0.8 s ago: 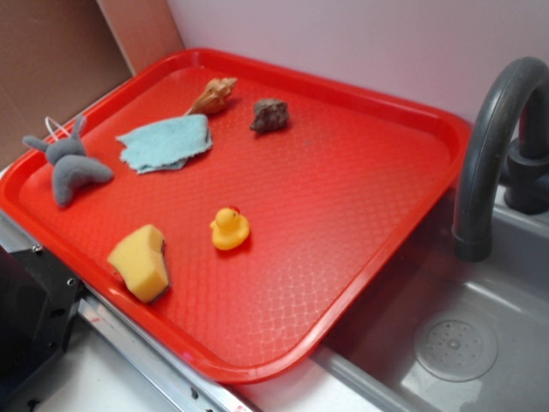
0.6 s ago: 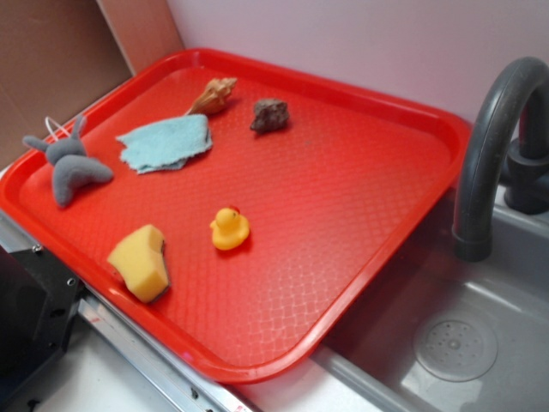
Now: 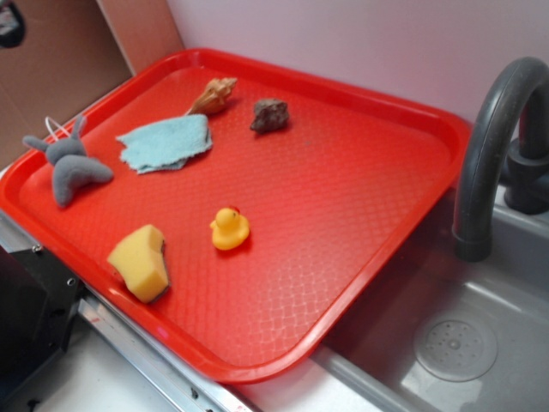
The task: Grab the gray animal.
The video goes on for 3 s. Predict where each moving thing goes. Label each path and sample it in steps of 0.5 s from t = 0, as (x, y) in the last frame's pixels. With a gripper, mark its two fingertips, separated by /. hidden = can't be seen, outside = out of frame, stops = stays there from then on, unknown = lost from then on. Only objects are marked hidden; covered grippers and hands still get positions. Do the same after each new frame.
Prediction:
gray plush bunny: (72, 166) (72, 166) (72, 166) (73, 166) (75, 167) (53, 122) (41, 29)
robot's right gripper: outside/(4, 35) outside/(53, 75) (15, 137)/(76, 107) (39, 179)/(98, 155) (54, 181)/(97, 165) (46, 135)/(89, 122) (63, 34)/(99, 21)

